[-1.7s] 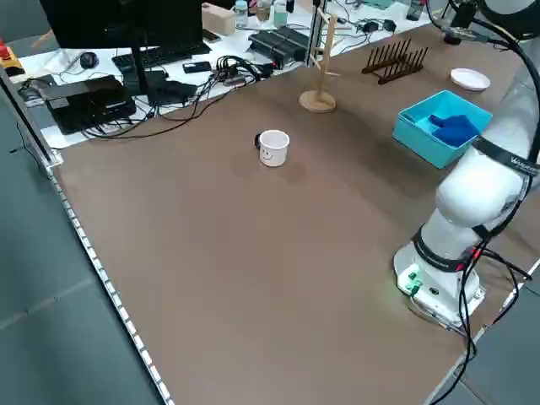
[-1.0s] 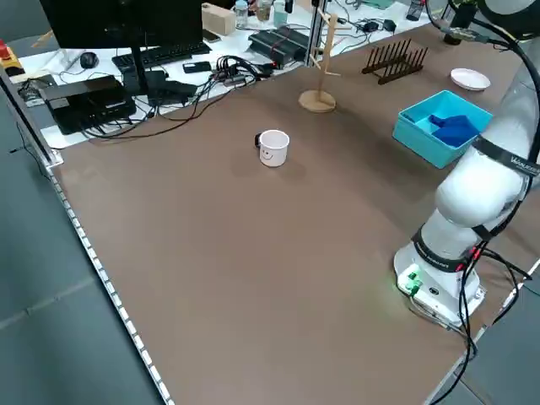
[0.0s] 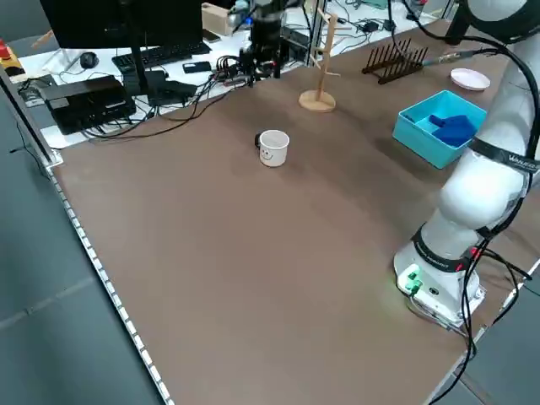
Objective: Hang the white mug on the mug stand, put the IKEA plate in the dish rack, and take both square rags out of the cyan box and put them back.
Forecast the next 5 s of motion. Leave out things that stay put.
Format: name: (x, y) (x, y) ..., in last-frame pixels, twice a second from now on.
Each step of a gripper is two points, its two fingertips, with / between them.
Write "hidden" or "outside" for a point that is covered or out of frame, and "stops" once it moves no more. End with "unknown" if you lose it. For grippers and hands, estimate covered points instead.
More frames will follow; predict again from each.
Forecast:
white mug: (273, 149) (273, 149) (273, 149) (273, 149) (273, 137) (273, 118) (273, 98) (279, 77) (286, 56) (292, 54) (299, 56)
left gripper: (251, 84)/(277, 77) (250, 115)/(275, 108) (251, 139)/(274, 131) (255, 151)/(274, 142) (257, 142)/(273, 135) (259, 120)/(270, 114) (260, 98)/(267, 94) (266, 76)/(272, 73) (273, 55)/(278, 51) (276, 55)/(281, 52) (282, 57)/(286, 54)
right gripper: outside outside (484, 72)/(497, 73) (484, 77)/(493, 80) (483, 76)/(489, 80) (480, 72)/(485, 76) (477, 68)/(481, 72) (471, 53)/(474, 57) (464, 35)/(467, 39) (456, 22)/(460, 26) (451, 14)/(454, 17)

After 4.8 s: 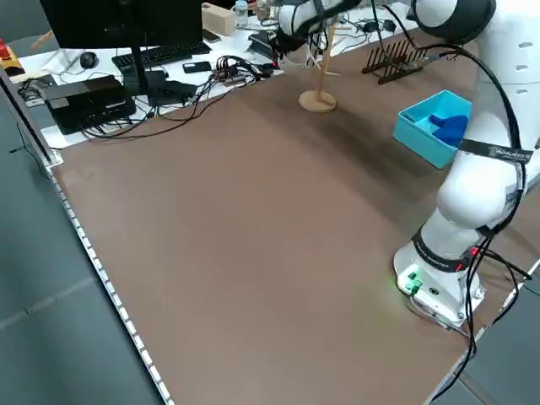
white mug: (296, 53) (302, 59) (309, 65) (314, 67) (318, 65) (322, 65) (324, 65) (324, 66) (316, 67) stops
pale pink plate: hidden hidden hidden hidden (429, 28) (428, 29) (427, 30) (426, 32) (424, 35) (422, 38) (421, 41)
left gripper: (278, 56)/(283, 52) (287, 60)/(291, 57) (295, 63)/(300, 61) (301, 65)/(305, 62) (305, 66)/(310, 62) (309, 66)/(313, 63) (312, 67)/(316, 64) (312, 68)/(316, 64) (305, 65)/(321, 62) (296, 59)/(317, 56) (286, 54)/(312, 51)
right gripper: (451, 14)/(455, 18) (450, 13)/(453, 17) (448, 12)/(451, 16) (445, 13)/(449, 17) (442, 16)/(445, 19) (440, 18)/(443, 21) (439, 19)/(442, 23) (438, 21)/(441, 24) (434, 22)/(437, 25) (430, 24)/(434, 27) (426, 25)/(430, 28)

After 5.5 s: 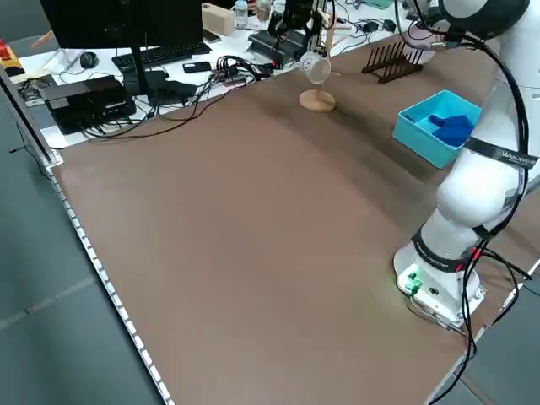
left gripper: (277, 48)/(307, 46) (282, 28)/(313, 25) (287, 13)/(317, 9) (286, 16)/(315, 11) stops
right gripper: (423, 27)/(427, 30) (419, 26)/(424, 28) (415, 25)/(421, 25) (411, 21)/(423, 22) (408, 19)/(424, 19) outside outside outside outside outside outside

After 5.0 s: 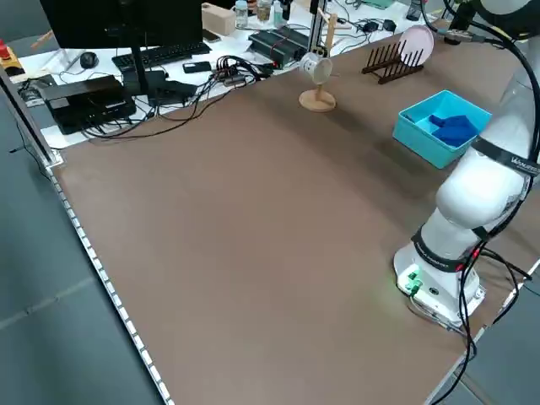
dark blue rag: (454, 130) (454, 130) (454, 130) (454, 130) (454, 130) (454, 130) (454, 130) (455, 121) (456, 106) (457, 91) hidden
left gripper: (286, 19)/(314, 14) (287, 19)/(314, 14) (287, 19)/(315, 14) (287, 19)/(315, 14) (299, 26)/(327, 21) (328, 43)/(356, 39) (356, 60)/(386, 57) (371, 68)/(401, 65) (377, 69)/(407, 67) (382, 71)/(413, 69) (403, 92)/(431, 91)
right gripper: outside outside outside outside (475, 70)/(483, 66) (467, 91)/(474, 89) (459, 112)/(466, 112) (459, 108)/(464, 109) (462, 88)/(467, 88) (466, 68)/(470, 68) (473, 69)/(477, 70)

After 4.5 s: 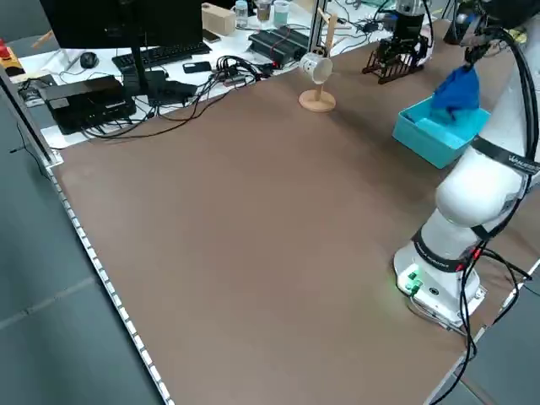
dark blue rag: (457, 91) hidden hidden hidden hidden hidden hidden hidden (467, 83) (469, 81) (472, 79)
light blue rag: hidden hidden hidden hidden hidden hidden hidden hidden (404, 82) (378, 101) (351, 119)
left gripper: (382, 71)/(413, 69) (403, 92)/(431, 91) (423, 112)/(450, 112) (424, 122)/(449, 124) (420, 129)/(444, 133) (419, 135)/(439, 140) (423, 137)/(431, 140) (415, 105)/(420, 107) (403, 65)/(408, 67) (375, 85)/(380, 86) (346, 105)/(351, 106)
right gripper: (466, 68)/(470, 68) (473, 69)/(477, 70) (480, 71)/(484, 72) (482, 74)/(486, 75) (483, 77)/(487, 78) (484, 79)/(489, 80) (484, 79)/(489, 80) (476, 76)/(481, 77) (467, 72)/(471, 73) (473, 69)/(478, 70) (480, 67)/(484, 67)

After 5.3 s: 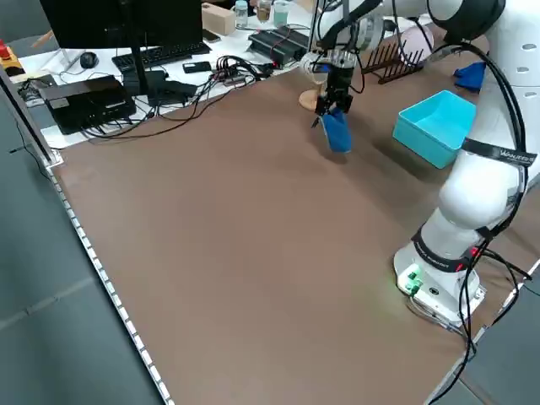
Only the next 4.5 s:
dark blue rag: (473, 78) (471, 80) (469, 82) (467, 84) hidden hidden (468, 95) (462, 107) (456, 118) (452, 125)
light blue rag: (335, 131) (325, 143) (316, 154) (303, 167) (279, 182) (273, 183) (292, 166) (311, 155) (321, 150) (289, 169)
left gripper: (329, 116)/(334, 117) (319, 130)/(324, 131) (309, 143)/(314, 144) (296, 156)/(301, 157) (272, 169)/(277, 169) (265, 170)/(271, 169) (284, 154)/(289, 154) (302, 146)/(307, 146) (310, 143)/(315, 143) (278, 160)/(283, 160)
right gripper: (484, 65)/(489, 66) (480, 68)/(485, 69) (476, 71)/(481, 72) (475, 73)/(479, 74) (481, 71)/(485, 71) (479, 69)/(483, 70) (468, 73)/(473, 73) (464, 85)/(468, 86) (461, 95)/(466, 96) (464, 91)/(474, 93)

